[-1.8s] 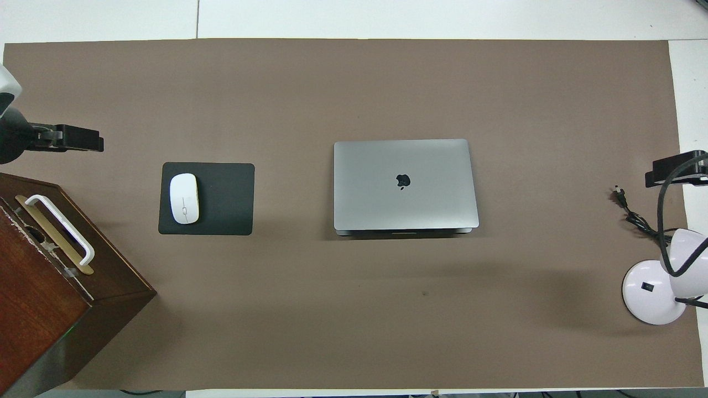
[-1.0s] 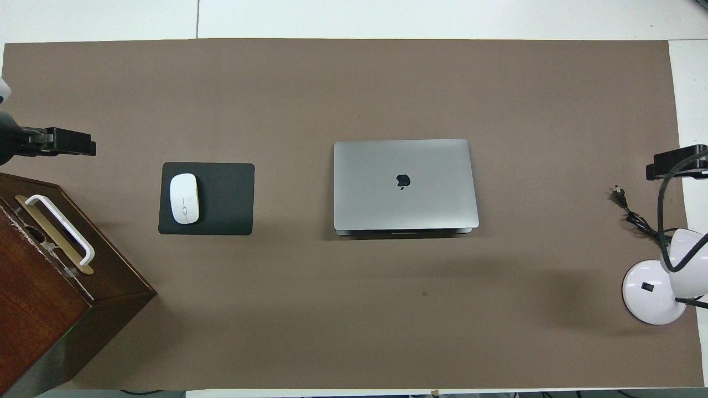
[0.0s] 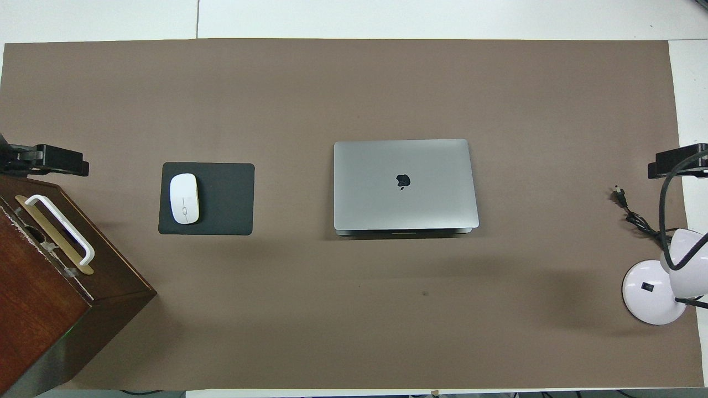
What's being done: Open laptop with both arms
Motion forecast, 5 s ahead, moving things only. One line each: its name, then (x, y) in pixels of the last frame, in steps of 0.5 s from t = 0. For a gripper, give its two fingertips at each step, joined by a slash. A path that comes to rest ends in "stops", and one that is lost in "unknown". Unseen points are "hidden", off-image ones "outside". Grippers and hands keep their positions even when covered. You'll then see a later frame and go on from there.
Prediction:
robot's left gripper: (81, 168)/(23, 170) (76, 168)/(18, 171) (77, 168)/(19, 171) (69, 169)/(42, 170) (60, 146)/(59, 146) (110, 145)/(110, 145) (172, 167)/(172, 167) (232, 192)/(231, 192) (277, 222)/(276, 222) (317, 254)/(317, 253) (330, 260)/(330, 259)
robot's right gripper: outside/(654, 170) (675, 148)/(622, 141) (581, 157)/(547, 133) (502, 194)/(476, 162) (460, 223)/(438, 191) (445, 231)/(425, 200) (437, 230)/(418, 200) (437, 230)/(418, 200) (436, 230)/(417, 201) (434, 227)/(415, 197) (426, 225)/(406, 196)

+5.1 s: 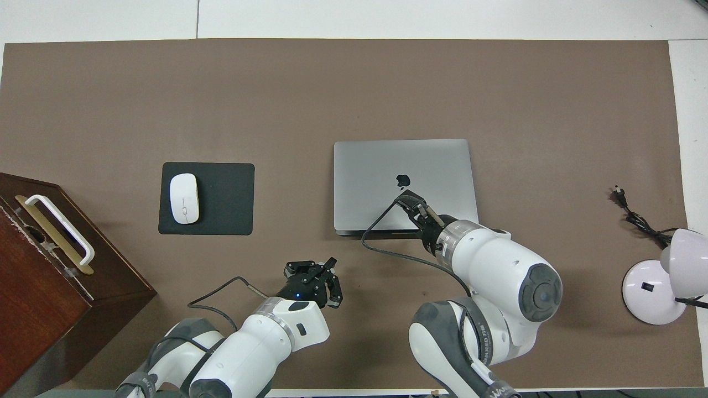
robot's left gripper: (334, 260)/(334, 260) (341, 253)/(341, 253) (348, 244)/(348, 244) (351, 236)/(350, 236) stops
robot's right gripper: (420, 229)/(400, 199) (419, 240)/(397, 208) (434, 239)/(413, 207) (437, 244)/(415, 213) (439, 246)/(418, 215) (446, 243)/(424, 213) (448, 240)/(427, 210) (448, 233)/(428, 203) (450, 229)/(430, 200) (445, 217)/(425, 187) (440, 209)/(420, 179)

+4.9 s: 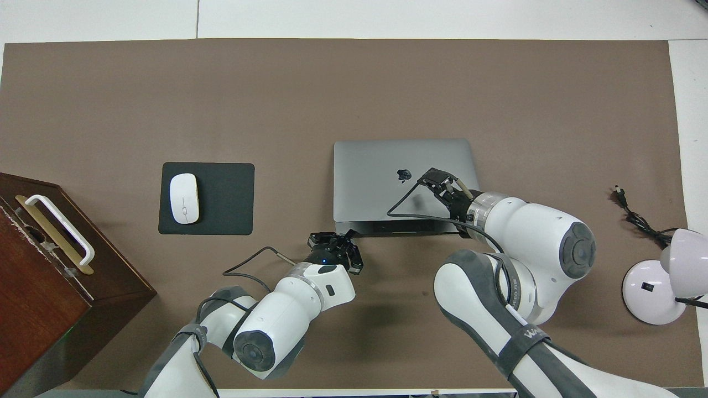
silver laptop: (406, 187) (407, 186) (405, 184) (405, 175) stops
robot's left gripper: (353, 231)/(353, 231) (353, 231)/(353, 231) (353, 231)/(353, 231) (353, 231)/(353, 231) (353, 231)/(353, 231) (353, 231)/(353, 231) (353, 231)/(353, 231) (349, 227)/(349, 227) (342, 214)/(342, 214) (332, 207)/(331, 207) (308, 204)/(307, 204)
robot's right gripper: (441, 210)/(422, 180) (432, 183)/(412, 151) (448, 142)/(427, 108) (455, 128)/(433, 95) (459, 119)/(437, 86) (454, 123)/(431, 91) (466, 121)/(440, 87) (531, 117)/(492, 88) (639, 111)/(581, 100) outside/(657, 140) outside/(671, 169)

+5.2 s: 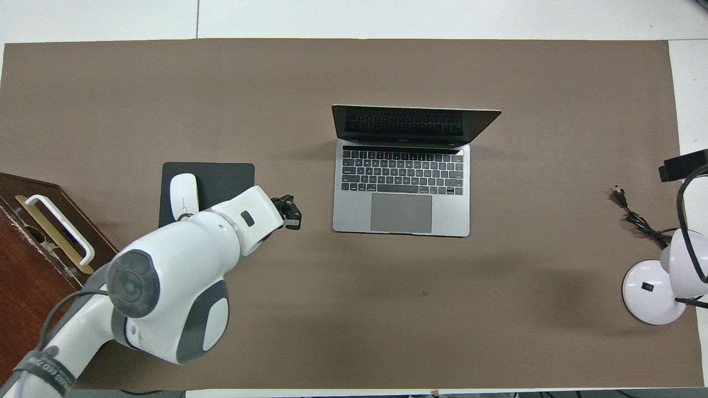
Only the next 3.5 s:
robot's left gripper: (291, 198)/(291, 198) (246, 192)/(246, 192) (196, 193)/(189, 191) (168, 193)/(120, 187) (129, 182)/(77, 181) (67, 169)/(7, 170) (71, 173)/(11, 174) (72, 185)/(14, 185)
robot's right gripper: outside/(666, 173) outside/(673, 170) outside/(663, 168) outside/(659, 168) outside/(658, 167) (690, 170)/(629, 164) (686, 173)/(625, 167) (692, 176)/(631, 170)

